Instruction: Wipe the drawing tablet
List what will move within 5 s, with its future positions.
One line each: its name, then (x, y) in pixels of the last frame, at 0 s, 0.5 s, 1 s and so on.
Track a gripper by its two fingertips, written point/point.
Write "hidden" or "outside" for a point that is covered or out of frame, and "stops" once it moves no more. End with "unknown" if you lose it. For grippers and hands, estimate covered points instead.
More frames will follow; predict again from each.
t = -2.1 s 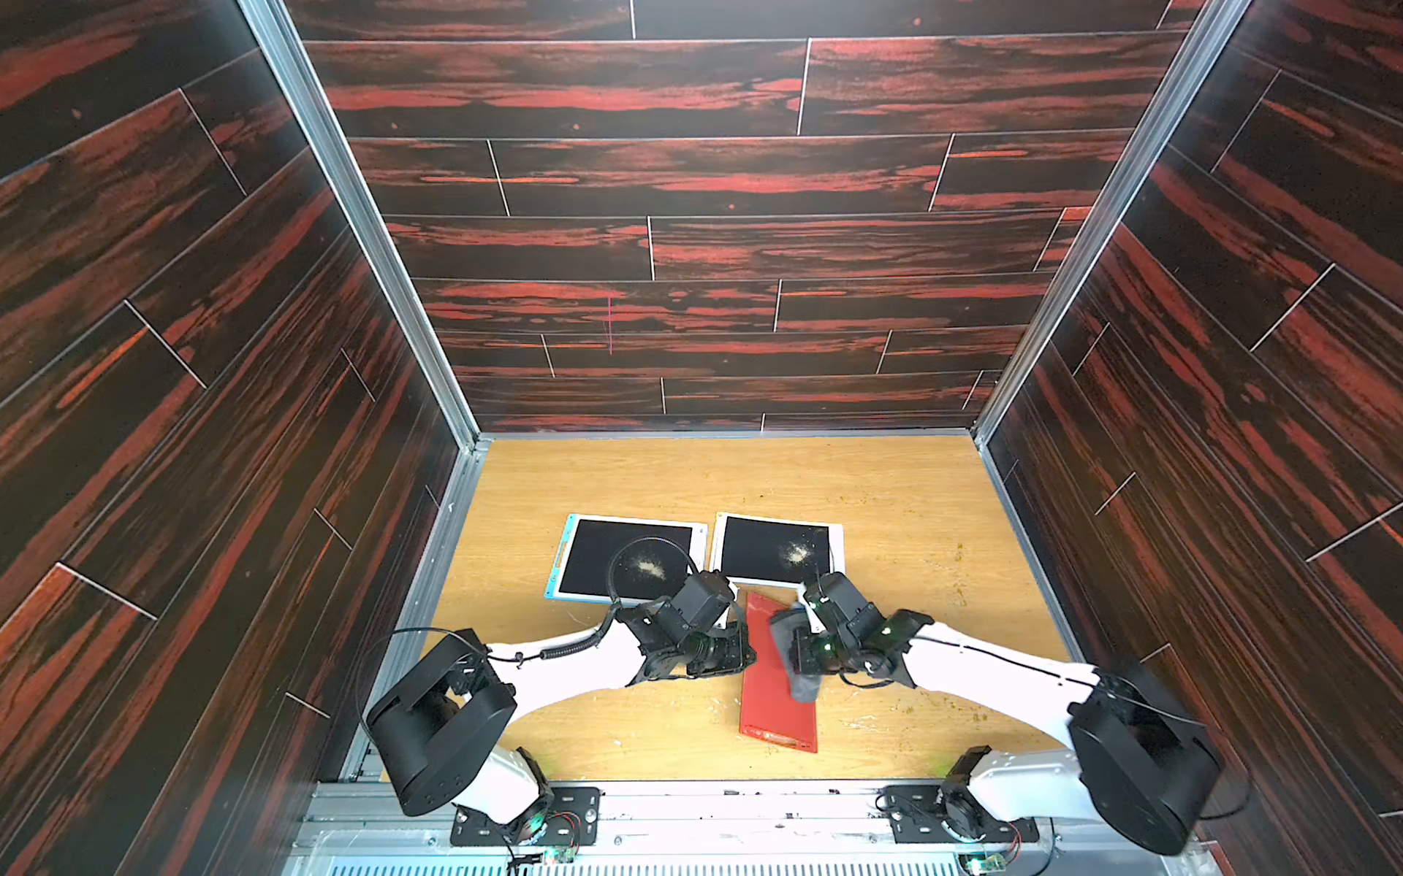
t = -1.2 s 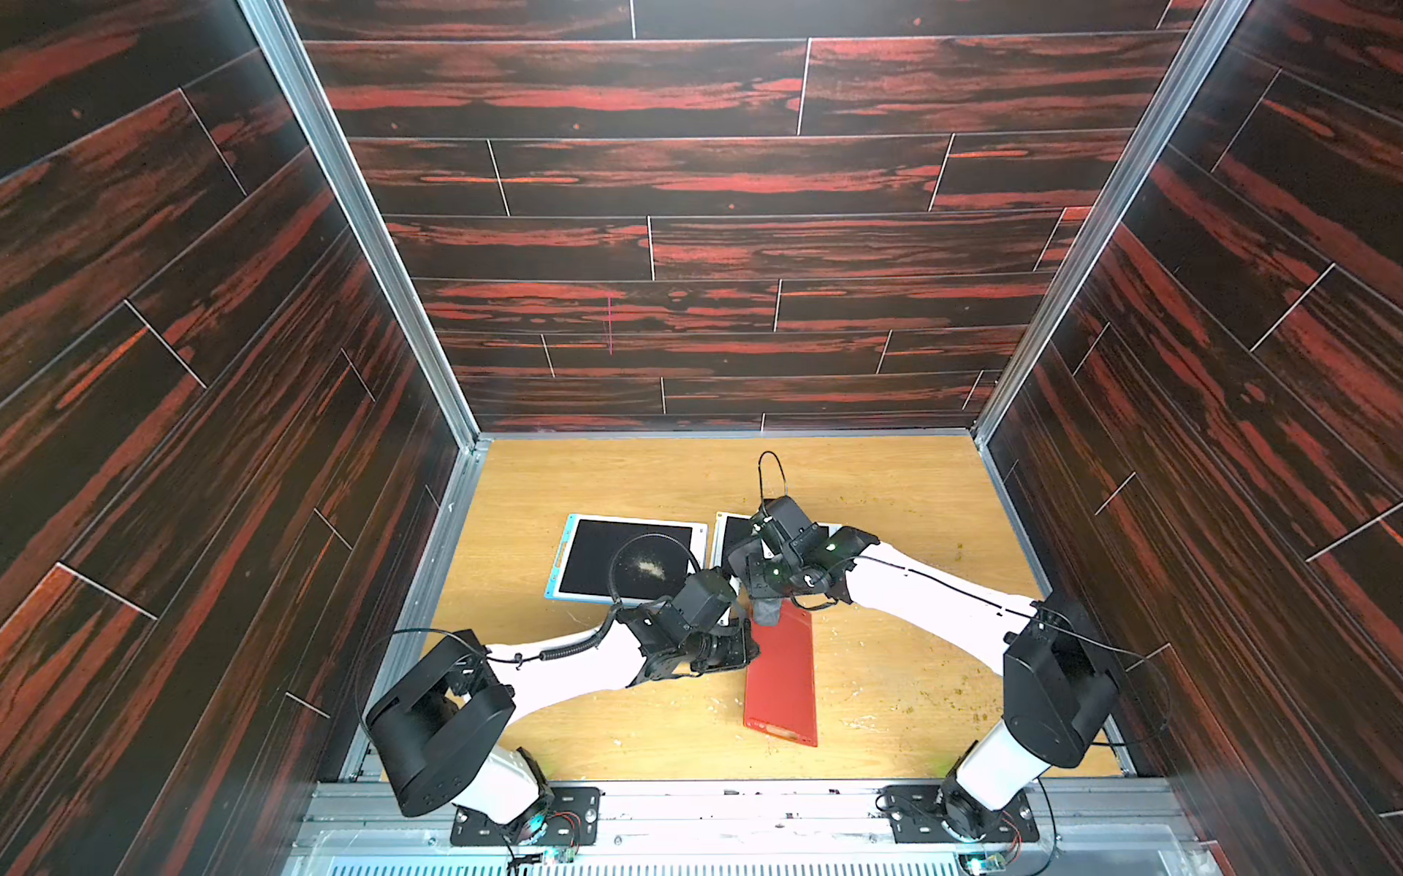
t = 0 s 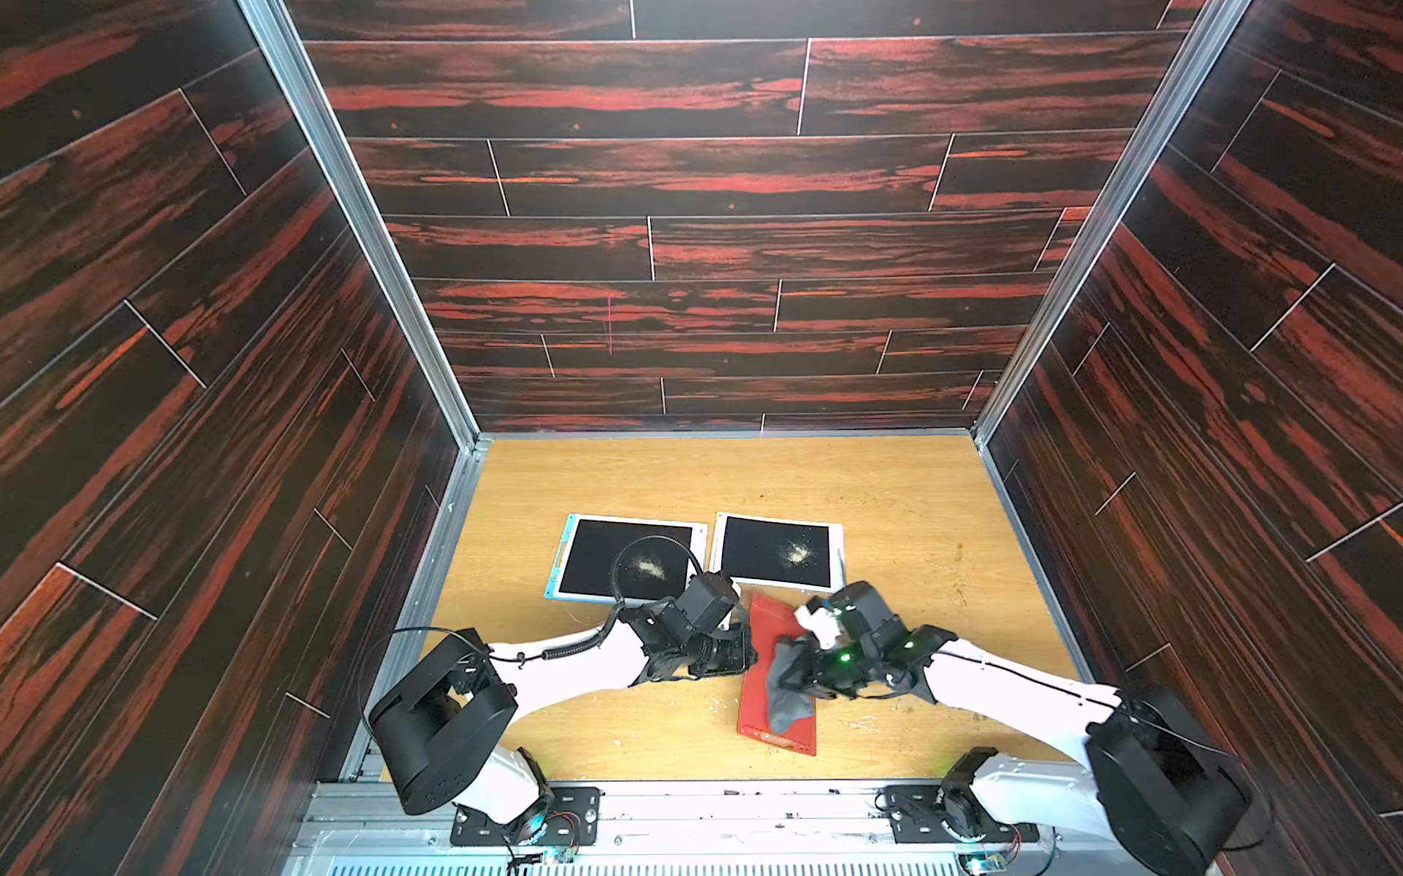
red drawing tablet: (778, 672) (778, 671) (778, 670) (778, 670) (778, 671) (778, 672) (778, 672) (776, 669) (776, 661) hidden (752, 598)
gray cloth: (791, 685) (780, 627) (808, 629) (814, 664) (807, 653) (798, 628) (814, 653) (797, 699) (794, 638) (876, 595) (928, 589)
robot's left gripper: (755, 659)/(757, 659) (755, 657)/(757, 656) (757, 656)/(759, 656) (759, 655)/(761, 655) (754, 657)/(756, 657) (758, 655)/(760, 655) (759, 655)/(761, 655) (756, 660)/(758, 660) (759, 642)/(761, 642) (736, 574)/(738, 575) (733, 599)/(733, 601)
robot's right gripper: (779, 685)/(781, 685) (781, 641)/(784, 642) (791, 620)/(793, 620) (809, 663)/(812, 663) (781, 740)/(784, 739) (806, 656)/(810, 657) (807, 652)/(809, 652) (774, 759)/(778, 758) (758, 662)/(761, 662) (889, 590)/(892, 591) (937, 588)/(940, 591)

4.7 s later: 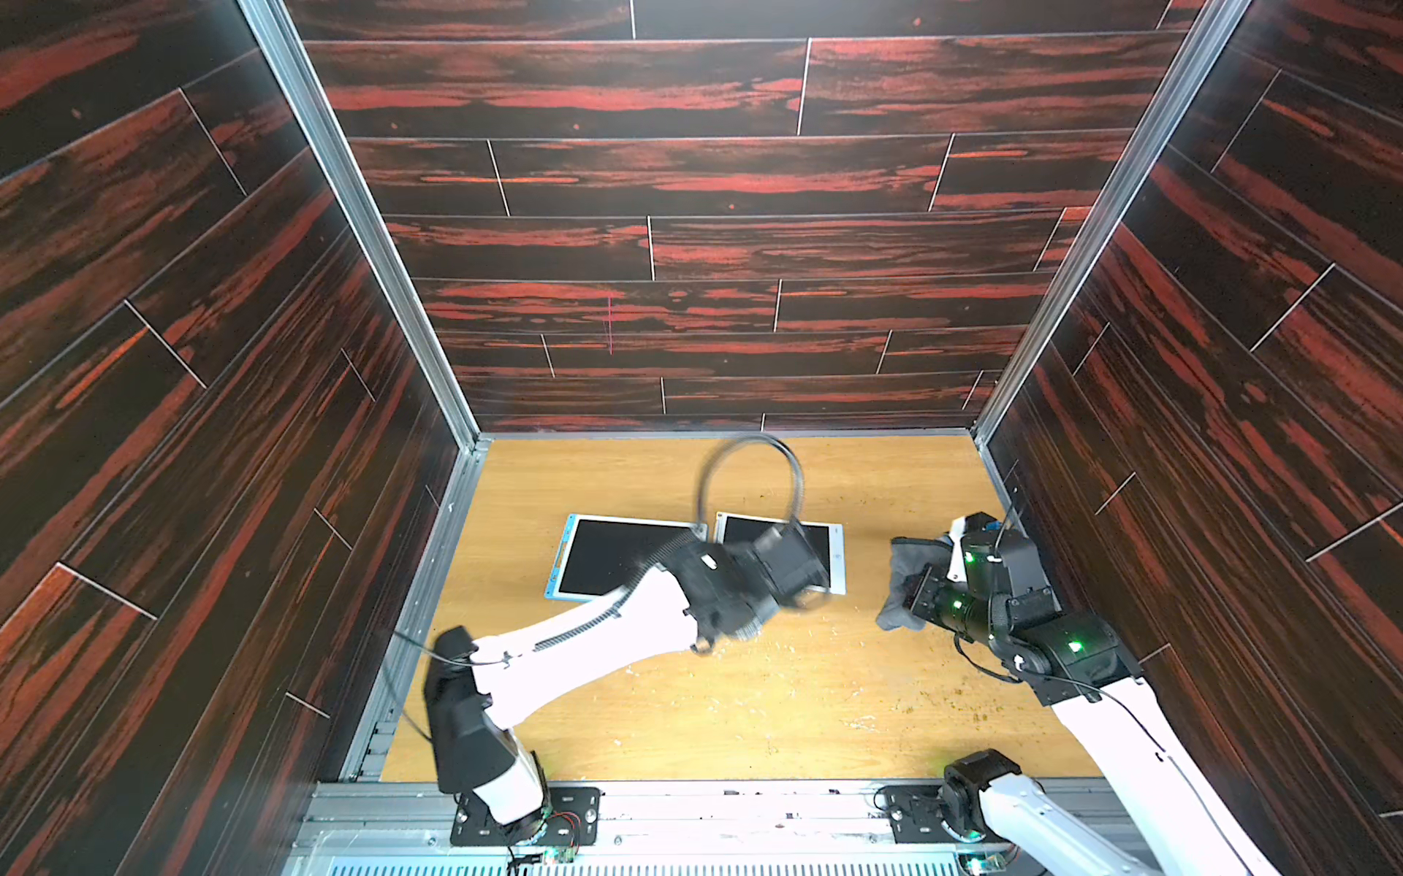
red drawing tablet: hidden (752, 598) (760, 631) (761, 657) stops
gray cloth: (910, 583) (936, 593) (945, 576) (943, 566) (937, 562) (929, 562) (935, 578) (947, 591) stops
robot's left gripper: (734, 578)/(736, 580) (736, 607)/(737, 610) (763, 639)/(764, 642) (767, 643)/(774, 670) (756, 651)/(774, 686) (681, 631)/(715, 645) (667, 659)/(699, 655) (677, 656)/(708, 652) stops
robot's right gripper: (906, 581)/(909, 583) (936, 591)/(938, 593) (945, 570)/(946, 572) (947, 562)/(948, 564) (940, 558)/(941, 561) (913, 520)/(940, 551) (913, 528)/(949, 548) (880, 599)/(880, 599) (832, 635)/(832, 635) (810, 647)/(811, 647) (810, 649)/(810, 649)

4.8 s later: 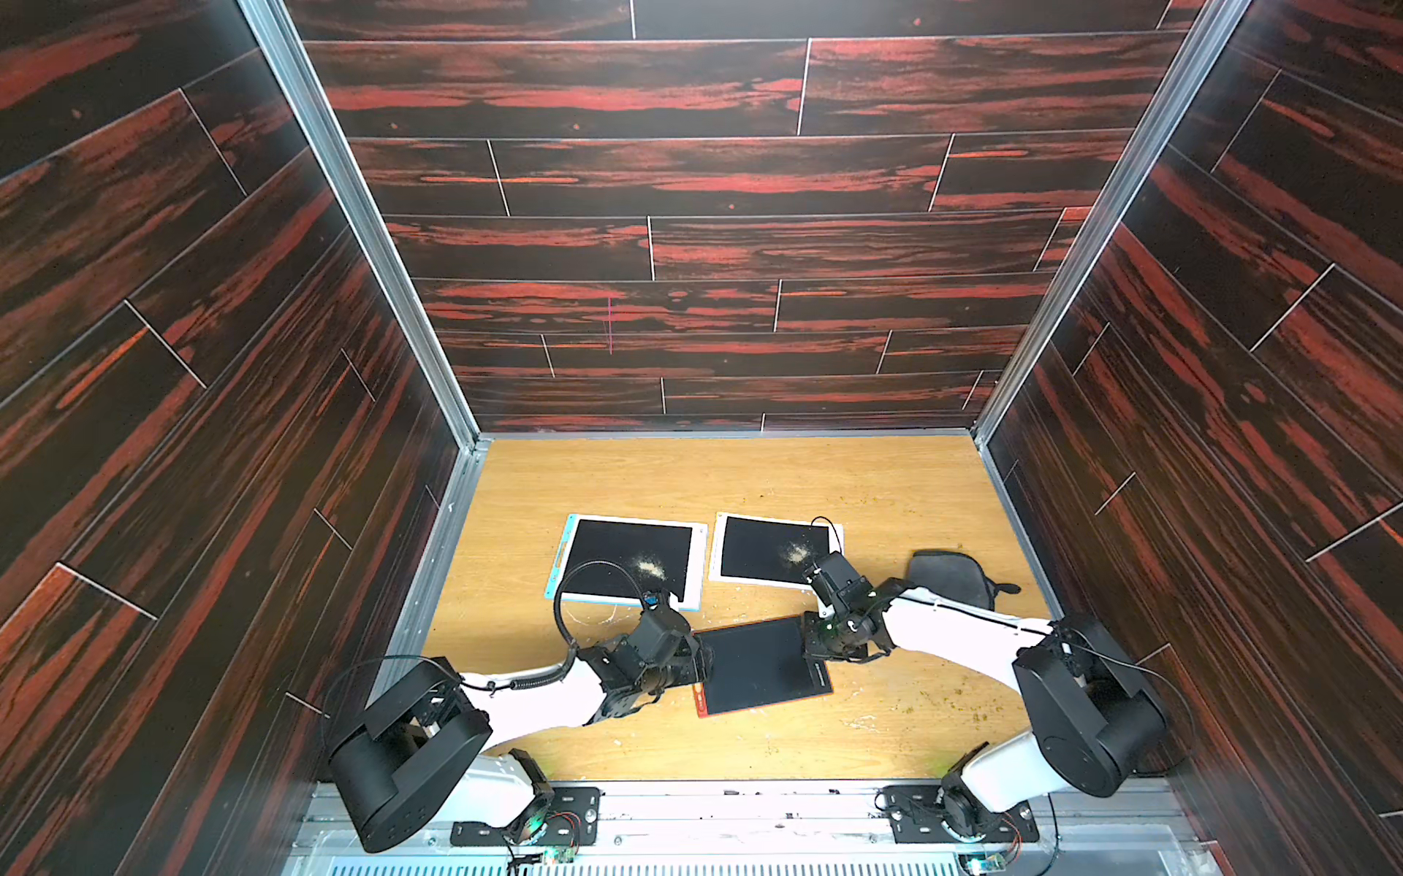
red drawing tablet: (758, 664) (758, 664) (776, 664) (792, 662) (790, 660) (754, 668) (754, 661) (758, 666) (761, 668) (761, 666) (767, 650)
robot's left gripper: (682, 659)/(712, 653) (682, 660)/(711, 655) (708, 656)/(733, 646) (722, 650)/(745, 640) (721, 650)/(744, 640) (693, 640)/(719, 632) stops
robot's right gripper: (810, 649)/(811, 649) (809, 648)/(810, 648) (801, 613)/(833, 617) (822, 632)/(854, 638) (820, 636)/(849, 645) (804, 656)/(821, 668) (799, 644)/(802, 652) (800, 647)/(802, 655) (807, 654)/(810, 660) stops

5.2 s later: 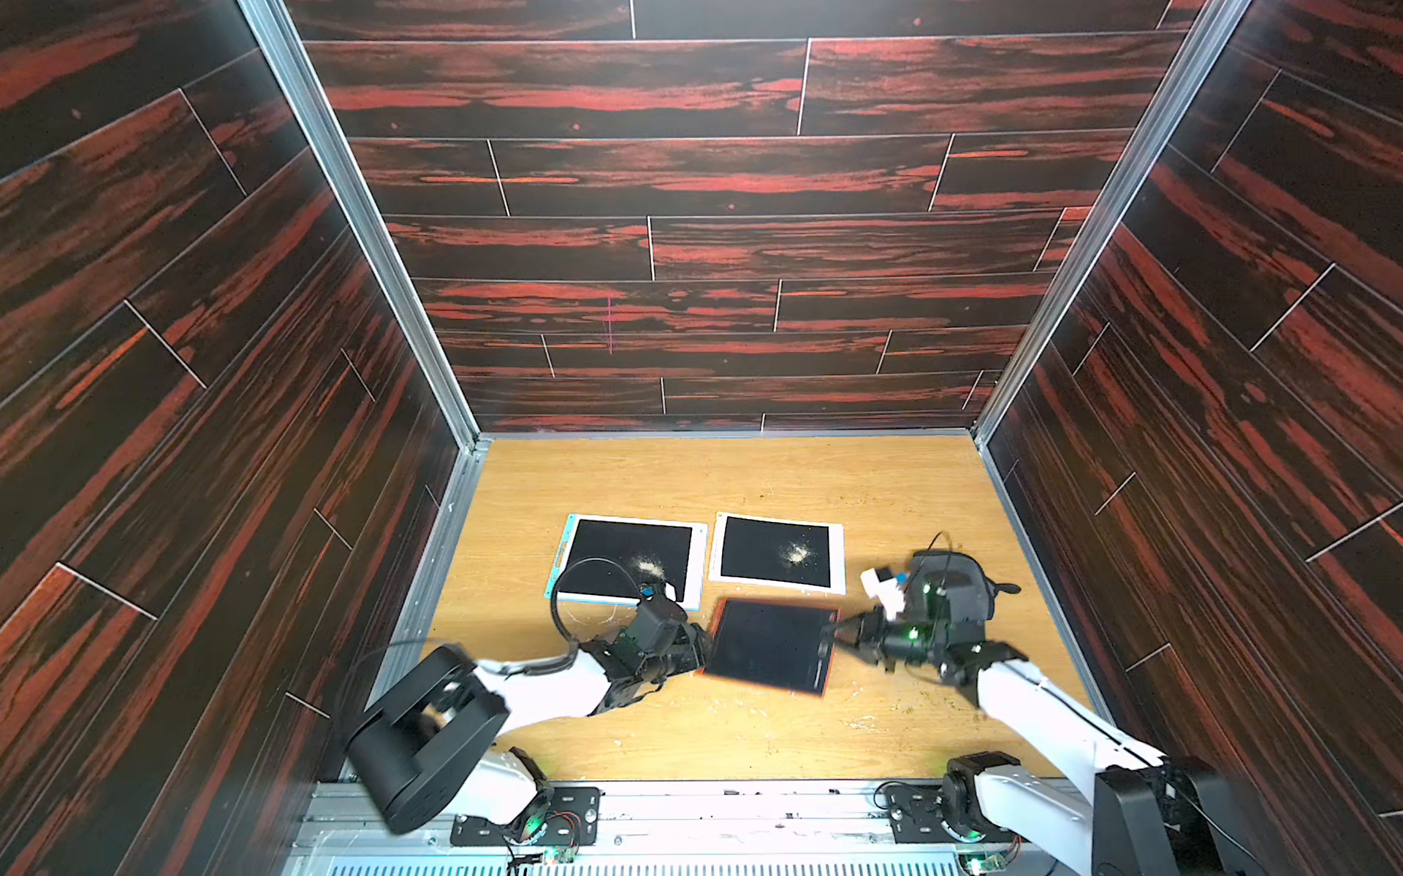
red drawing tablet: (769, 644) (775, 572) (781, 501) (783, 487) stops
white drawing tablet: (778, 552) (778, 552) (778, 552) (778, 552) (778, 552) (778, 552) (778, 552) (778, 552) (779, 554) (780, 563) (777, 600)
robot's left gripper: (685, 647)/(711, 640) (665, 638)/(693, 632) (668, 643)/(695, 638) (667, 645)/(693, 640) (682, 619)/(713, 615) (730, 555)/(761, 553) (725, 551)/(755, 551) (715, 556)/(743, 557) (712, 558)/(740, 559) (714, 561)/(742, 561) (706, 590)/(733, 588)
robot's right gripper: (821, 632)/(822, 633) (842, 490)/(842, 491) (831, 474)/(832, 475) (834, 476)/(848, 489) (836, 501)/(853, 516) (818, 502)/(835, 515) (817, 503)/(833, 515) (815, 503)/(831, 516) (814, 504)/(829, 516) (810, 515)/(826, 527) (782, 551)/(799, 560)

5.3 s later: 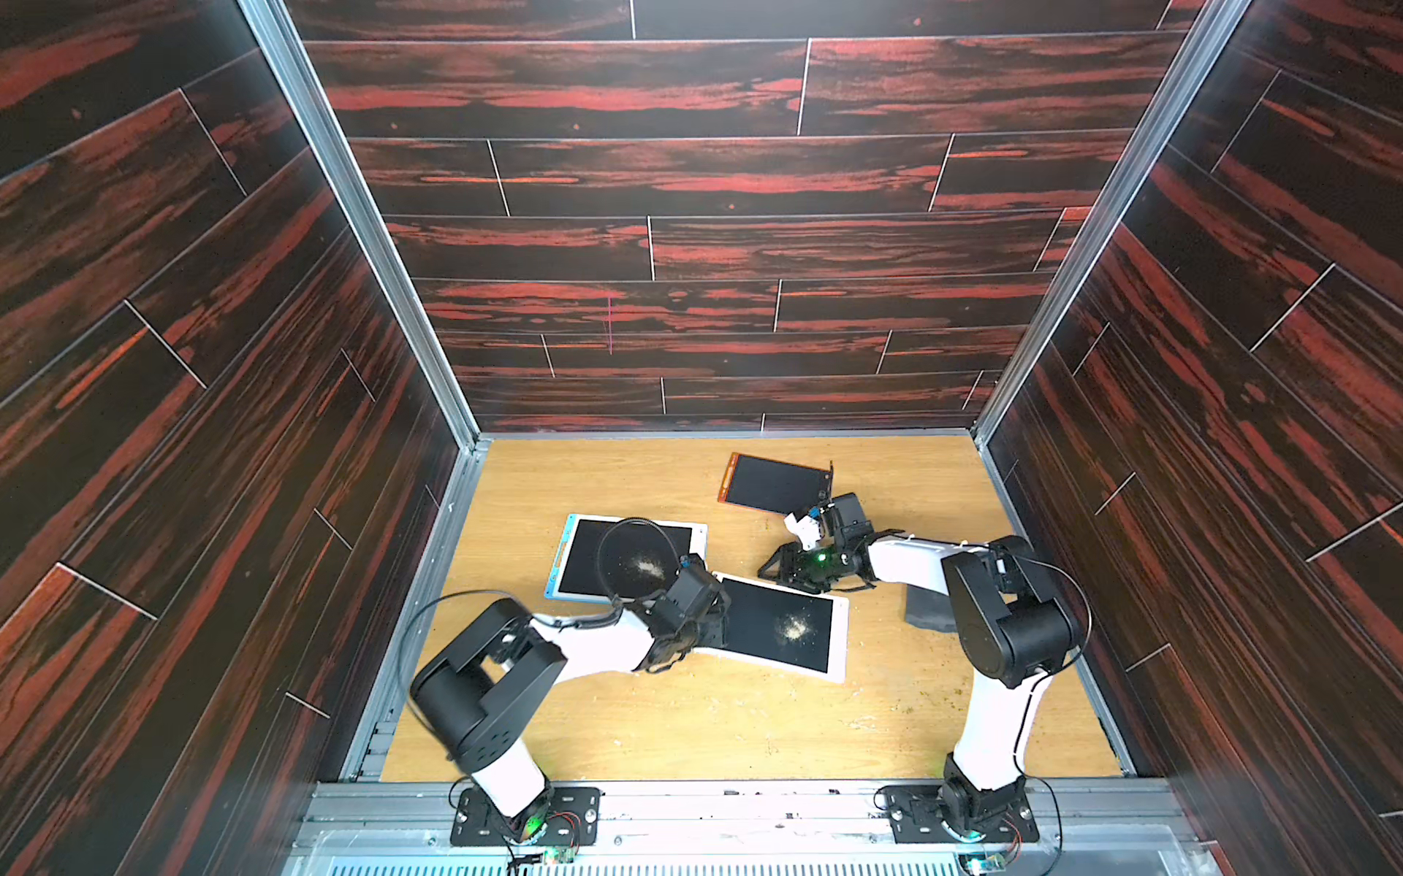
gray cloth: (949, 591) (949, 594) (949, 596) (949, 598) (946, 596) (918, 585) (843, 584) (775, 615) (734, 639) (735, 653) (737, 653)
robot's left gripper: (700, 622)/(728, 622) (691, 658)/(719, 658) (678, 651)/(708, 652) (677, 647)/(708, 650) (680, 648)/(711, 651) (678, 645)/(709, 647) (674, 637)/(706, 637) (689, 645)/(719, 641) (700, 655)/(725, 646) (701, 667)/(727, 659) (688, 656)/(712, 656)
robot's right gripper: (760, 576)/(777, 583) (805, 566)/(826, 576) (956, 550)/(984, 576) (932, 588)/(965, 617) (935, 594)/(961, 616) (926, 593)/(927, 594) (848, 582)/(850, 582) (772, 611)/(774, 611) (734, 641)/(736, 641) (739, 657)/(741, 657) (740, 657)/(741, 657)

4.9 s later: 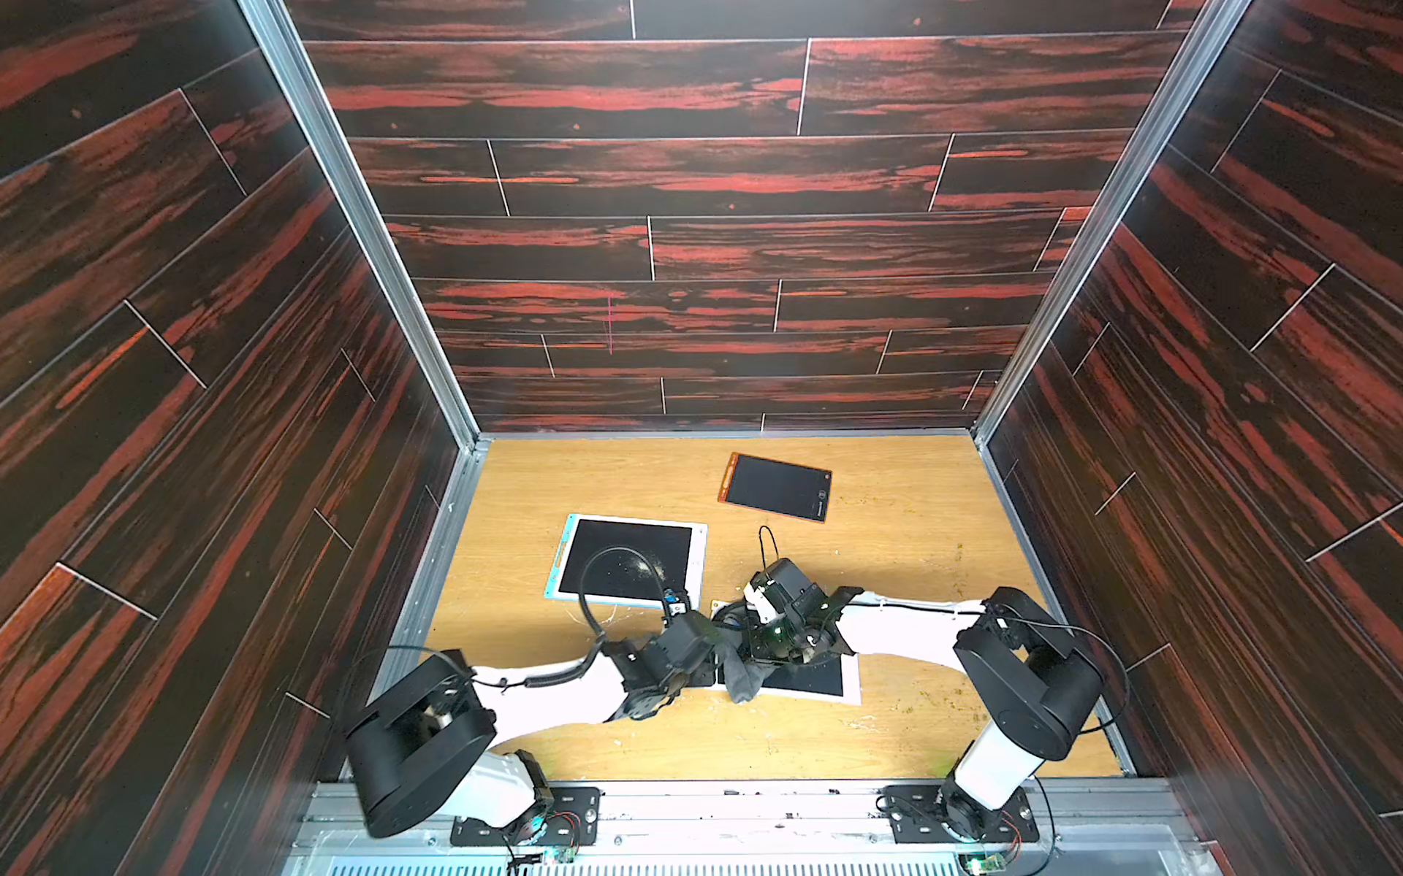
gray cloth: (737, 653) (739, 653) (742, 653) (745, 653) (769, 652) (799, 651) (842, 662) (889, 676) (911, 644) (926, 601) (938, 567)
robot's left gripper: (689, 654)/(714, 653) (685, 660)/(710, 663) (695, 654)/(720, 658) (697, 654)/(717, 658) (697, 655)/(718, 659) (698, 654)/(718, 658) (698, 655)/(718, 658) (698, 655)/(718, 659) (686, 658)/(710, 663) (670, 621)/(702, 619) (679, 629)/(709, 626)
robot's right gripper: (740, 657)/(741, 657) (741, 656)/(743, 657) (740, 657)/(742, 657) (741, 656)/(743, 657) (756, 650)/(758, 650) (802, 649)/(804, 650) (833, 663)/(834, 664) (884, 678)/(886, 679) (936, 641)/(938, 642) (950, 573)/(952, 574) (911, 537)/(956, 567)

